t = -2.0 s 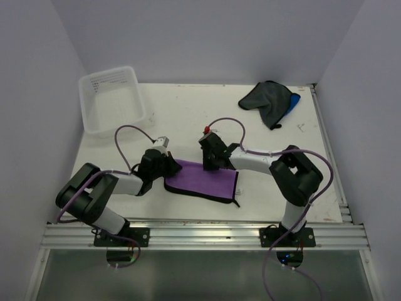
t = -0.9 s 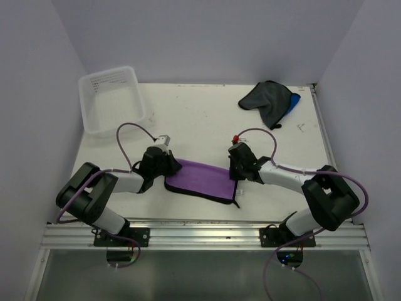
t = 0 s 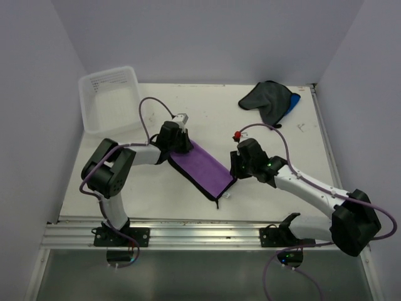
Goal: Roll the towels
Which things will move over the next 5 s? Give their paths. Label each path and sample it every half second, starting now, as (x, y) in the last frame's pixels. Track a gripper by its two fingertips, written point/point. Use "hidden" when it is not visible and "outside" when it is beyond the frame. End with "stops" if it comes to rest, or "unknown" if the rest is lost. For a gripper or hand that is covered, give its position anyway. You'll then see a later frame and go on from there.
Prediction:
purple towel with black trim: (201, 169) (201, 169) (201, 169) (201, 169) (203, 170) (213, 178) (222, 182) (212, 174) (200, 169) (194, 168) (190, 167)
robot's left gripper: (193, 147)/(193, 147) (189, 148)/(189, 148) (187, 146)/(187, 146) (184, 148)/(184, 148) (179, 145)/(179, 145) (176, 153)/(176, 153) (182, 159)/(182, 159) (182, 161)/(182, 161) (182, 168)/(182, 168) stops
robot's right gripper: (231, 172)/(236, 171) (226, 194)/(234, 194) (221, 190)/(229, 193) (222, 188)/(229, 191) (226, 190)/(228, 191) (243, 196)/(243, 196) (250, 194)/(250, 194) (229, 174)/(229, 174) (213, 163)/(213, 163) (199, 161)/(199, 161) (187, 158)/(187, 158)

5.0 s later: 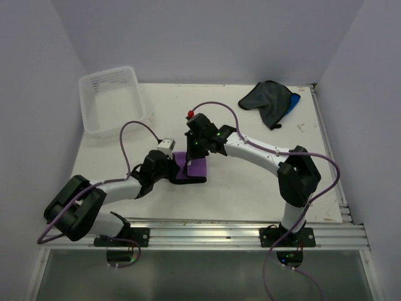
robot's left gripper: (179, 167)/(179, 167) (170, 162)/(170, 162) (169, 168)/(169, 168) (168, 169)/(168, 169) (168, 169)/(168, 169) (168, 167)/(168, 167) (166, 156)/(166, 156) (176, 157)/(176, 157) (180, 162)/(180, 162) (180, 163)/(180, 163) (183, 158)/(183, 158)
robot's right gripper: (187, 158)/(187, 158) (187, 160)/(187, 160) (178, 161)/(178, 161) (174, 167)/(174, 167) (169, 165)/(177, 162) (182, 164)/(182, 164) (193, 162)/(194, 161) (193, 157)/(194, 157) (192, 151)/(193, 151) (195, 157)/(196, 157) (197, 161)/(205, 160)

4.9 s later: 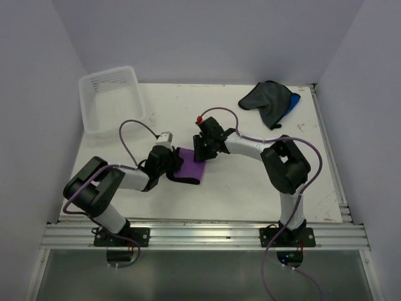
purple towel with black trim: (187, 166) (193, 164) (200, 167) (207, 175) stops
robot's left gripper: (182, 160)/(182, 160) (189, 155)/(189, 155) (205, 159)/(205, 159) (218, 173)/(218, 173) (215, 158)/(215, 158) (201, 183)/(201, 183) (198, 184)/(198, 184) (199, 184)/(199, 184) (195, 179)/(198, 180) (176, 163)/(182, 164) (189, 173)/(189, 173)
robot's right gripper: (196, 160)/(202, 159) (205, 168)/(213, 167) (207, 177)/(215, 175) (221, 179)/(228, 177) (225, 181)/(225, 181) (220, 181)/(220, 181) (221, 183)/(221, 183) (220, 183)/(220, 183) (215, 174)/(217, 173) (210, 186)/(216, 178) (210, 192)/(214, 181)

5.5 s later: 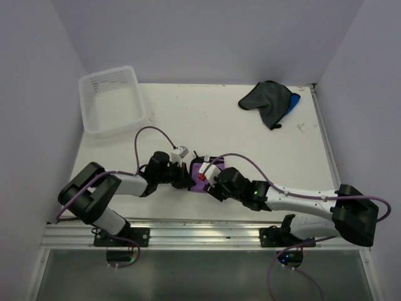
purple towel with black trim: (207, 175) (206, 175) (206, 175) (205, 175) (205, 175) (203, 178) (200, 185) (198, 187) (196, 189) stops
robot's left gripper: (195, 183)/(195, 183) (193, 182)/(193, 182) (192, 182)/(192, 182) (192, 182)/(192, 182) (191, 183)/(191, 183) (190, 182)/(190, 182) (185, 171)/(186, 171) (182, 178)/(182, 178) (188, 185)/(188, 185) (185, 195)/(185, 195) (184, 195)/(186, 196)
robot's right gripper: (211, 190)/(216, 180) (209, 196)/(212, 186) (201, 195)/(203, 184) (200, 193)/(202, 182) (198, 192)/(200, 183) (197, 190)/(197, 187) (194, 196)/(195, 195) (191, 200)/(191, 199) stops

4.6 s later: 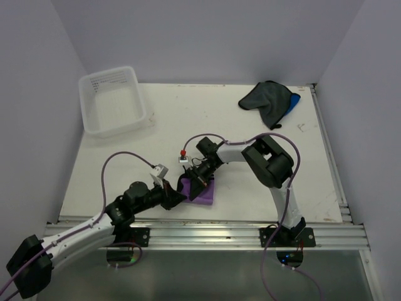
robot's right gripper: (190, 199)/(191, 199) (191, 200)/(192, 198) (194, 200)/(195, 195) (195, 205)/(196, 199) (193, 209)/(194, 202) (196, 210)/(197, 202) (196, 206)/(196, 203) (195, 206)/(195, 206) (195, 205)/(195, 205) (195, 204)/(195, 204) (189, 207)/(189, 207)

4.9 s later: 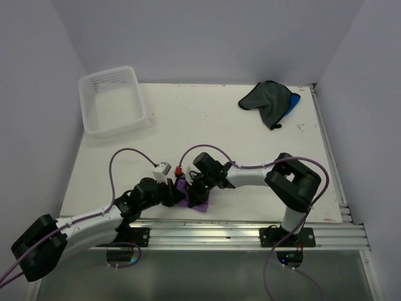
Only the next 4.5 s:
robot's left gripper: (185, 195)/(185, 195) (183, 190)/(183, 190) (185, 195)/(185, 195) (190, 202)/(190, 202) (186, 205)/(186, 205) (185, 204)/(185, 204) (184, 200)/(184, 200) (184, 202)/(184, 202) (189, 200)/(189, 200) (189, 200)/(189, 200)
robot's right gripper: (189, 206)/(189, 206) (190, 207)/(190, 207) (190, 206)/(190, 206) (191, 205)/(191, 205) (190, 204)/(190, 204) (191, 204)/(191, 204) (191, 204)/(191, 204) (191, 204)/(191, 204) (193, 202)/(193, 202) (195, 195)/(196, 193)

